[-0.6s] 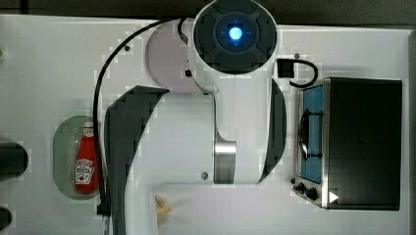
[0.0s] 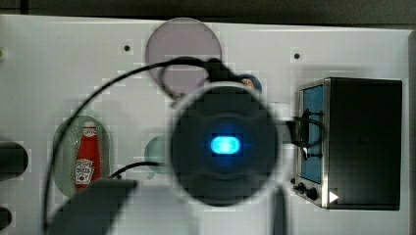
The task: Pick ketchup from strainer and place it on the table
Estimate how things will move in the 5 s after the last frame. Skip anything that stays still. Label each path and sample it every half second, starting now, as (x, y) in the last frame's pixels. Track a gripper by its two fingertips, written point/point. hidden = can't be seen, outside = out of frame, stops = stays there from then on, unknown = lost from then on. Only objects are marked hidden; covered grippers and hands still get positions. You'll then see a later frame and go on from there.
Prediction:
red ketchup bottle: (87, 160) (87, 160) (87, 160) (87, 160) (87, 160) (88, 160) (89, 164) (77, 167) (44, 163) (44, 149) hidden
robot gripper: (237, 142)/(205, 136) (141, 152)/(125, 153) (68, 161)/(65, 167) (76, 166)/(73, 171) (96, 170)/(88, 174) (103, 170)/(81, 171) (102, 173)/(80, 173) (86, 176)/(66, 176) (54, 173)/(33, 173) (63, 155)/(38, 154) (142, 114)/(115, 114)

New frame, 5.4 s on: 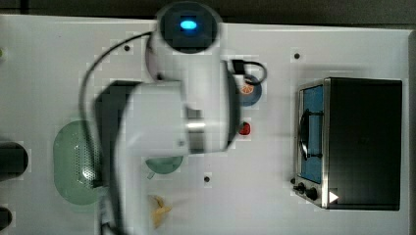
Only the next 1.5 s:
robot gripper: (198, 84)/(171, 84) (239, 117)/(217, 113) (233, 136)/(212, 134) (224, 141)/(204, 141)

